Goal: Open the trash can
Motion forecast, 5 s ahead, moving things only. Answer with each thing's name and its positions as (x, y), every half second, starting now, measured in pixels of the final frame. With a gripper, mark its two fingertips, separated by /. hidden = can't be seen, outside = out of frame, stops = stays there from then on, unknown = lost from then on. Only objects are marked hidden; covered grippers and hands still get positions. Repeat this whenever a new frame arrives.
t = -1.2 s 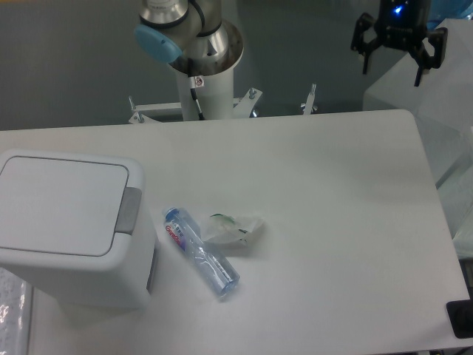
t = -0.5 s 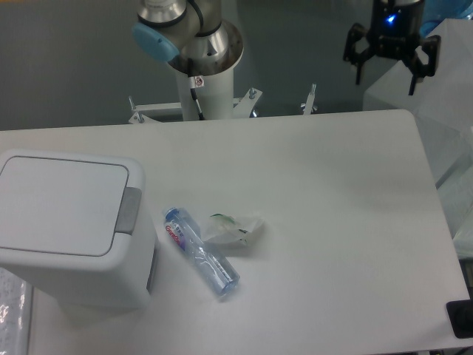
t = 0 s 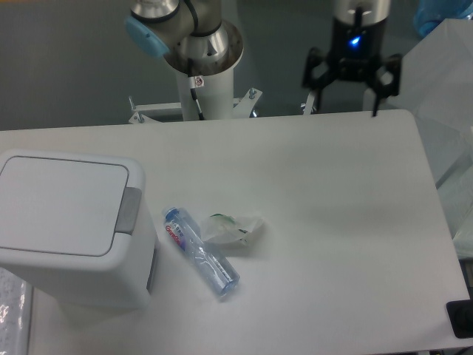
white trash can lid: (61, 205) (61, 205) (61, 205) (61, 205) (61, 205) (61, 205) (61, 205) (61, 205) (56, 200) (30, 188) (4, 177)
gripper: (370, 114)/(318, 109) (305, 151)/(251, 146) (242, 203)/(186, 195) (214, 221)/(156, 210) (199, 230)/(142, 219) (192, 230)/(136, 218) (193, 230)/(137, 219) (193, 230)/(137, 219) (193, 230)/(137, 219) (197, 229)/(142, 219) (228, 217)/(170, 211)

